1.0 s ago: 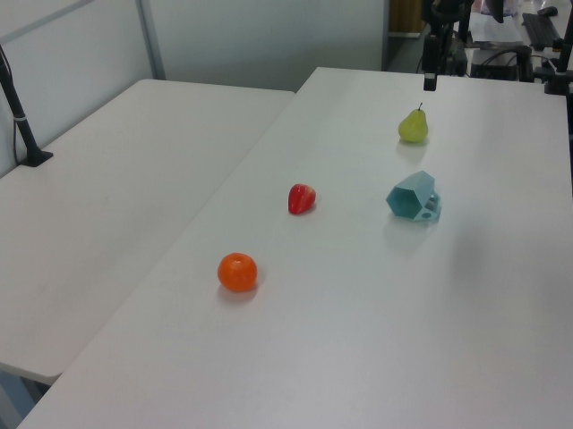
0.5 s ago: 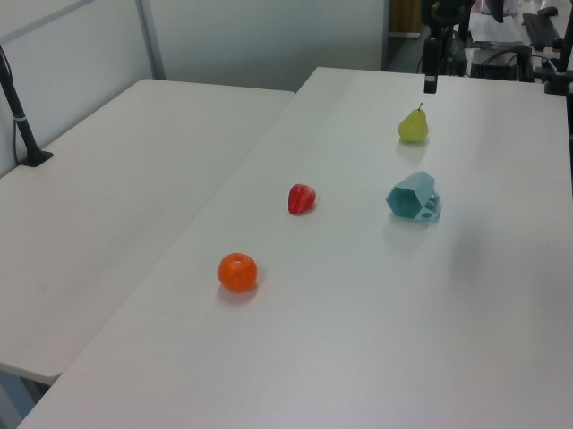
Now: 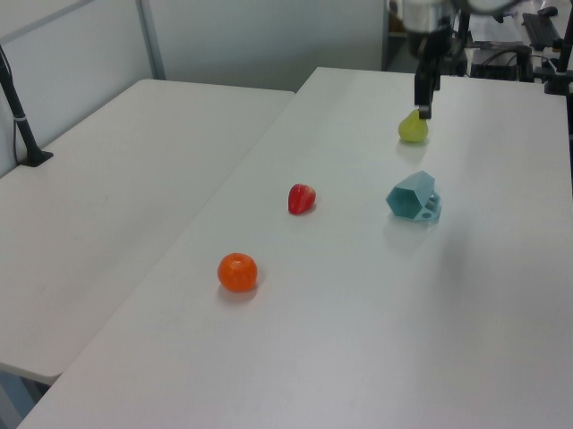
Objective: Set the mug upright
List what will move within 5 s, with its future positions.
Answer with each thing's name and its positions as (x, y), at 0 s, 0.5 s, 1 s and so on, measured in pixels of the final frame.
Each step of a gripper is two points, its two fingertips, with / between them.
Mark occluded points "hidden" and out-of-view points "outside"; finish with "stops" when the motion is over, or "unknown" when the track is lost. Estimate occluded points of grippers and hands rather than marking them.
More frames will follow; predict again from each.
light blue hexagonal mug: (414, 197) (414, 197) (414, 197) (416, 197) (422, 195) (420, 186) (387, 188) (362, 207) (356, 219) stops
black robot gripper: (425, 118)/(420, 105) (411, 171)/(401, 167) (411, 210)/(399, 203) (413, 212)/(404, 204) (414, 207)/(409, 200) (409, 192)/(405, 187) (382, 184)/(378, 178) (361, 197)/(358, 191) (355, 209)/(355, 201) (366, 191)/(365, 181) (397, 137)/(396, 125)

